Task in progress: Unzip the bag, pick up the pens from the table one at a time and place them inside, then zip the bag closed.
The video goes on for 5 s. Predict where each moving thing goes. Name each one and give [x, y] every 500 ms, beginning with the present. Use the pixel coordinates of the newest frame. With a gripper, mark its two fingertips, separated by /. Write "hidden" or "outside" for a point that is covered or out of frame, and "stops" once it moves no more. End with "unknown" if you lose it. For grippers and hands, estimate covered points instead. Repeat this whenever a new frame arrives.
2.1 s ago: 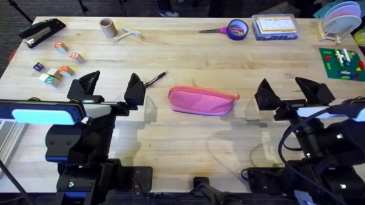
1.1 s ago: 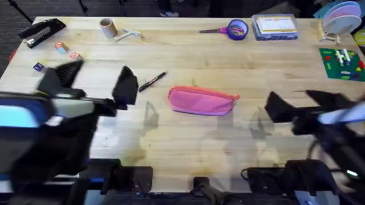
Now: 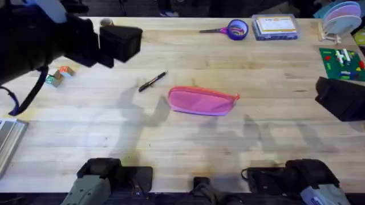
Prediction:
robot's left gripper: [89, 6]/[133, 25] [136, 36]/[150, 82] [138, 39]/[149, 85] [156, 56]/[160, 91] [165, 70]/[167, 96] [176, 78]/[175, 102] [181, 87]/[180, 95] [180, 91]/[180, 91] stops
robot's right gripper: [324, 75]/outside [324, 75]/outside [324, 75]/outside [324, 75]/outside [324, 75]/outside [324, 75]/outside [324, 75]/outside [311, 87]/[354, 86] [310, 78]/[330, 100] [305, 79]/[317, 107] [277, 88]/[289, 113]

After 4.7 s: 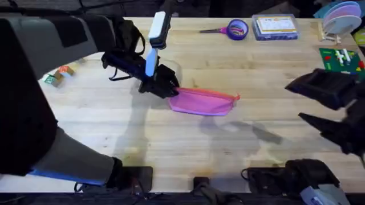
robot's right gripper: [292, 85]/[304, 112] [271, 92]/[284, 117] [251, 83]/[265, 107] [233, 84]/[244, 101] [236, 92]/[238, 96] [239, 91]/[239, 91] [242, 85]/[242, 85] [215, 81]/[215, 81] [188, 82]/[188, 82] [194, 81]/[195, 82] [200, 71]/[227, 75]

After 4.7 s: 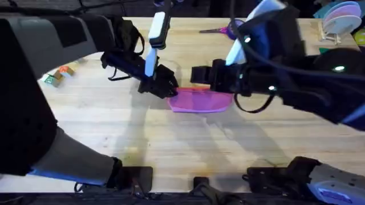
robot's right gripper: [194, 77]/[203, 79] [212, 71]/[239, 76] [223, 72]/[250, 79] [221, 76]/[248, 83] [212, 81]/[237, 85] [213, 85]/[231, 86] [222, 86]/[227, 86] [224, 86]/[225, 86] [225, 80]/[225, 80] [217, 79]/[217, 79] [187, 81]/[187, 81]

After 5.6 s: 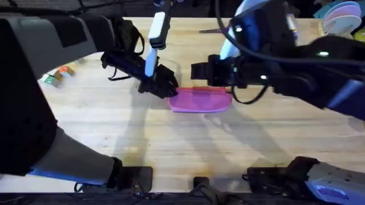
robot's right gripper: [195, 74]/[200, 74] [207, 74]/[235, 76] [217, 76]/[246, 81] [214, 79]/[243, 84] [206, 80]/[233, 84] [207, 83]/[231, 86] [217, 86]/[225, 87] [223, 87]/[223, 87] [220, 80]/[220, 80] [212, 76]/[212, 76] [186, 78]/[186, 78]

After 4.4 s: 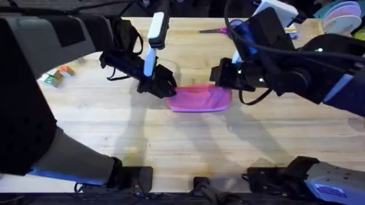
robot's left gripper: [178, 92]/[178, 92] [178, 92]/[178, 92] [178, 92]/[178, 92] [179, 92]/[179, 92] [180, 81]/[177, 103] [176, 82]/[174, 105] [162, 69]/[163, 99] stops
robot's right gripper: [216, 78]/[216, 78] [190, 79]/[190, 79] [174, 80]/[174, 80] [175, 85]/[203, 82] [193, 90]/[221, 80] [199, 92]/[225, 70] [214, 84]/[231, 50] [215, 89]/[222, 52] [217, 72]/[217, 72] [202, 87]/[202, 87] [197, 92]/[197, 92]

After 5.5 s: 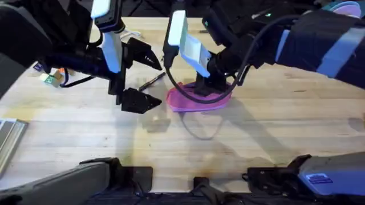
robot's left gripper: [162, 69]/[163, 99] [162, 69]/[163, 99] [162, 69]/[163, 99] [162, 69]/[163, 99] [161, 68]/[163, 98] [155, 59]/[158, 89] [145, 53]/[156, 78] [141, 50]/[156, 73] [140, 62]/[157, 79] [143, 67]/[159, 82] [147, 69]/[163, 83]
robot's right gripper: [194, 88]/[194, 88] [198, 86]/[198, 85] [197, 93]/[198, 93] [196, 105]/[199, 81] [195, 104]/[200, 81] [196, 89]/[207, 61] [209, 73]/[228, 40] stops

